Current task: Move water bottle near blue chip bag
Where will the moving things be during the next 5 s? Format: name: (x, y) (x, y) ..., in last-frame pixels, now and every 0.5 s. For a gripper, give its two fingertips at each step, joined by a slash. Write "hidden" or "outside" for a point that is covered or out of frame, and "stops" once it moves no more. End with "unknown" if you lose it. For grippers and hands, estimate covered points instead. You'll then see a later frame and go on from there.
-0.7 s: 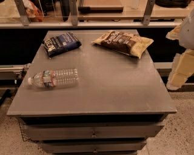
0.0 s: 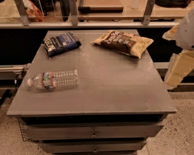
clear plastic water bottle: (53, 79) (53, 79) (53, 79) (53, 79) (53, 79) (53, 80) (55, 79) (73, 68) (89, 58) (99, 49) (98, 43)
robot gripper with yellow fingers: (168, 87)/(164, 37) (133, 86)/(134, 39) (98, 85)/(105, 40) (71, 86)/(82, 45) (64, 92)/(75, 54) (64, 88)/(69, 68) (65, 86)/(69, 74) (82, 76)/(86, 63) (99, 66)/(102, 54) (108, 58)/(112, 47) (105, 52)/(109, 41)

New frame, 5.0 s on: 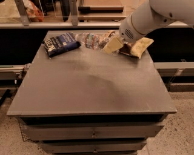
clear plastic water bottle: (98, 43) (89, 44) (82, 45) (77, 45) (73, 45) (72, 43) (72, 46) (73, 49) (74, 46) stops
blue chip bag: (62, 45) (62, 45) (61, 44) (59, 43) (56, 41) stops
robot gripper with yellow fingers: (105, 52)/(109, 41) (97, 51)/(99, 41) (90, 51)/(92, 41) (84, 51)/(87, 42) (81, 51)/(83, 42) (79, 50)/(82, 40) (78, 54)/(83, 37) (77, 58)/(84, 35) (77, 57)/(85, 34) (80, 55)/(91, 32) (87, 51)/(102, 31)

